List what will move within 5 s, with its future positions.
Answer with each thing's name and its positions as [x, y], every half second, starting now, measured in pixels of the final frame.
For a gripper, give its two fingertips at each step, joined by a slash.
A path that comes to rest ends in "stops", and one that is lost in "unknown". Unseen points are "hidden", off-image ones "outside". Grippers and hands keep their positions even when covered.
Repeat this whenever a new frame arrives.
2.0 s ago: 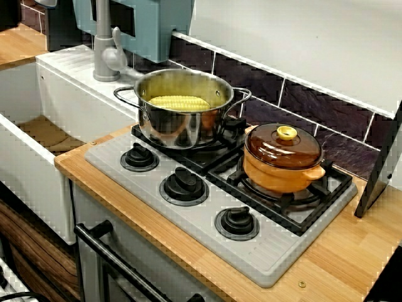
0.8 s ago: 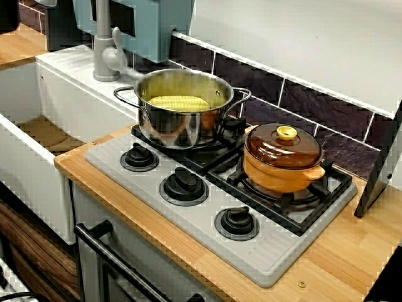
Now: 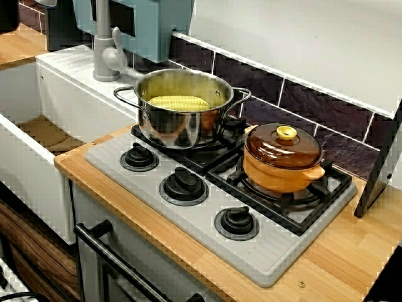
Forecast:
black robot gripper: [0, 15]/[6, 33] [81, 48]/[114, 73] [178, 70]/[218, 98] [233, 77]/[272, 103] [273, 87]/[311, 109] [270, 99]/[307, 118] [269, 115]/[306, 133] [272, 118]/[308, 136] [270, 126]/[306, 145] [272, 131]/[301, 147] [276, 135]/[295, 145]

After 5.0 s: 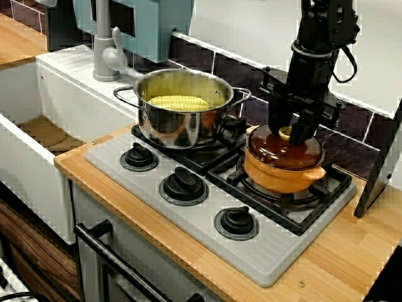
glass lid with yellow knob: [285, 147] [283, 137] [280, 120] [256, 103] [219, 84] [183, 68] [150, 65] [146, 76] [126, 80] [131, 81] [135, 81]
black robot gripper: [276, 135]/[295, 145] [274, 125]/[294, 135] [270, 108]/[291, 118] [247, 90]/[267, 100] [211, 72]/[230, 81] [175, 57]/[193, 65] [139, 54]/[158, 62] [137, 65]/[155, 73] [117, 69]/[135, 77] [121, 70]/[139, 78] [125, 70]/[143, 79]

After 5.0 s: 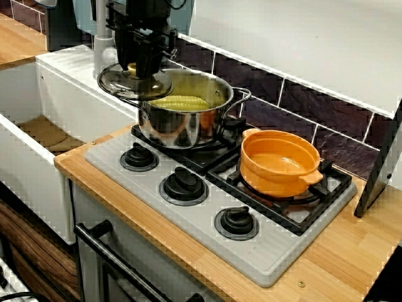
glass lid with yellow knob: [135, 81] [138, 83] [139, 85] [140, 87] [140, 89] [117, 110] [48, 165] hidden hidden hidden hidden
black robot gripper: [125, 70]/[143, 79] [127, 71]/[146, 80] [129, 73]/[147, 82] [128, 74]/[149, 84] [124, 72]/[155, 88] [127, 66]/[158, 81] [133, 59]/[165, 75] [167, 56]/[202, 71] [225, 48]/[265, 65] [245, 83]/[290, 103] [239, 111]/[288, 132]

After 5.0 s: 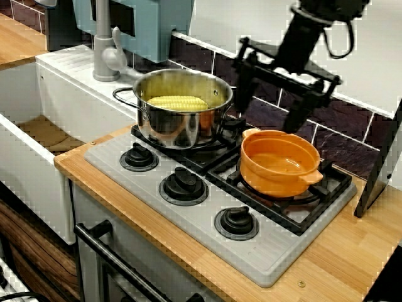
orange ceramic pot: [280, 163] [280, 163] [280, 163] [280, 163] [280, 163] [280, 163] [280, 163] [280, 163] [280, 163] [278, 158] [280, 142]
black robot gripper: [239, 111]/[288, 132] [211, 126]/[262, 137] [211, 124]/[261, 130] [218, 132]/[266, 137] [226, 147]/[270, 152] [229, 152]/[272, 158] [226, 156]/[269, 162] [223, 159]/[264, 165] [225, 167]/[258, 172] [233, 160]/[250, 161] [234, 138]/[252, 139]

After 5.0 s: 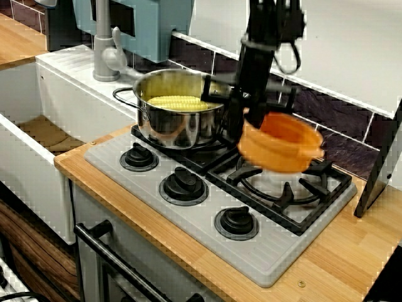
orange ceramic pot: [280, 142] [295, 106] [313, 65] [309, 61] [305, 56] [301, 52] [297, 47] [260, 42] [224, 36] [194, 36] [180, 29]
black robot gripper: [234, 138]/[252, 139] [245, 102]/[265, 103] [261, 58]/[281, 60] [260, 52]/[279, 55] [258, 46]/[277, 49] [257, 40]/[275, 44] [256, 35]/[273, 39] [221, 31]/[237, 35] [186, 28]/[202, 30] [157, 24]/[171, 28] [141, 14]/[155, 20]

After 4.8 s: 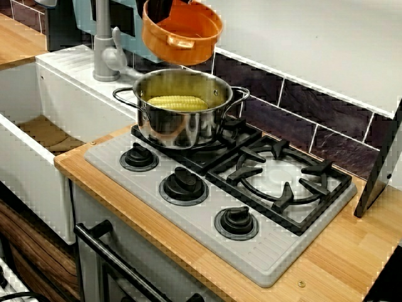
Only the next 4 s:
orange ceramic pot: [181, 32] [180, 25] [177, 16] [178, 15] [178, 16] [194, 22] [215, 33] [242, 46] [274, 62]
black robot gripper: [142, 18]/[156, 23] [140, 10]/[153, 15] [137, 0]/[149, 6] [138, 0]/[150, 3] [138, 0]/[150, 3] [157, 8]/[169, 12] [178, 24]/[192, 27] [204, 38]/[219, 41] [233, 52]/[249, 55]

